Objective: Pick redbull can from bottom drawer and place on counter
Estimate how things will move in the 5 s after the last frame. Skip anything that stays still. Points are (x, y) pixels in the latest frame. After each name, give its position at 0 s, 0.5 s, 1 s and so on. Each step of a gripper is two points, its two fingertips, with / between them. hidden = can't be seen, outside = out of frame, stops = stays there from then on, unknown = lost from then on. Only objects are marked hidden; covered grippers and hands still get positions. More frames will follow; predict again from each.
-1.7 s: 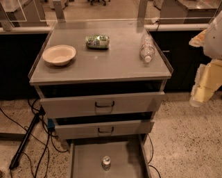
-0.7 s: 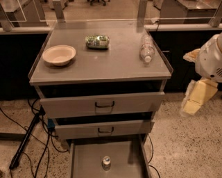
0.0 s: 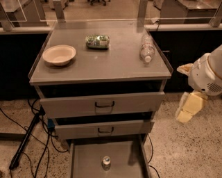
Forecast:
robot gripper: (178, 69)/(179, 120) (170, 83)/(169, 132) (162, 97)/(158, 144) (155, 108)/(149, 153) (149, 113)/(142, 156) (144, 118)/(134, 160) (140, 121)/(129, 162) (136, 125)/(126, 165) (132, 132)/(124, 169) (131, 134)/(123, 170) (129, 137)/(121, 171)

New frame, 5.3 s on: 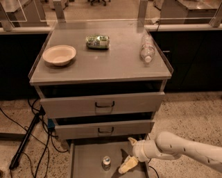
robot gripper: (129, 138)/(120, 171) (126, 140)/(118, 172) (126, 142)/(117, 172) (125, 143)/(117, 172) (125, 142)/(117, 170) (124, 143)/(116, 171) (123, 144)/(116, 171) (120, 146)/(113, 173) (118, 147)/(111, 174) (116, 148)/(110, 175) (114, 149)/(108, 176)

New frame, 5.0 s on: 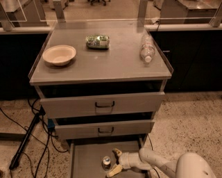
robot gripper: (114, 149)/(108, 176) (113, 150)/(108, 176) (111, 152)/(107, 177) (109, 154)/(105, 177) (106, 156)/(103, 177) (102, 159)/(99, 177) (101, 162)/(99, 172) (101, 162)/(99, 172) (101, 161)/(99, 172) (101, 160)/(99, 170) (101, 159)/(99, 167)

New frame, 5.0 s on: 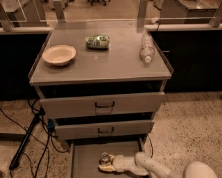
silver Red Bull can: (105, 160) (106, 157) (106, 153) (107, 150) (108, 148) (109, 147) (111, 146) (111, 143) (111, 138) (112, 132) (114, 129)
robot gripper: (101, 159)/(99, 167) (101, 155)/(100, 163) (102, 152)/(100, 159) (103, 149)/(101, 156) (103, 146)/(102, 153) (104, 145)/(102, 152) (106, 144)/(104, 152) (106, 141)/(104, 149) (106, 136)/(104, 144) (107, 131)/(105, 139) (108, 127)/(106, 135)

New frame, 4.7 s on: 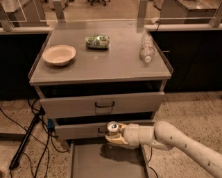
silver Red Bull can: (113, 131) (114, 128) (116, 124) (119, 118) (122, 112) (125, 106) (129, 99) (131, 94) (137, 90) (142, 84) (142, 79)
robot gripper: (107, 129)/(105, 137) (108, 126)/(107, 134) (110, 123)/(108, 131) (112, 116)/(111, 125) (114, 109)/(113, 119) (117, 103)/(116, 113) (120, 96)/(119, 106) (121, 92)/(121, 102) (126, 87)/(125, 98) (131, 81)/(130, 92) (130, 76)/(130, 87)

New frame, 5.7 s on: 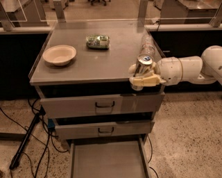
silver Red Bull can: (142, 72) (136, 59) (130, 46) (126, 41) (119, 35) (116, 35) (122, 31) (129, 33) (129, 35) (124, 37) (120, 38)
robot gripper: (130, 70)/(130, 80) (124, 58)/(125, 68) (118, 46)/(120, 55) (114, 41)/(117, 50) (108, 35)/(110, 44) (105, 35)/(106, 43) (110, 31)/(111, 40) (117, 32)/(117, 43) (118, 33)/(116, 45) (115, 34)/(112, 46) (112, 35)/(108, 47)

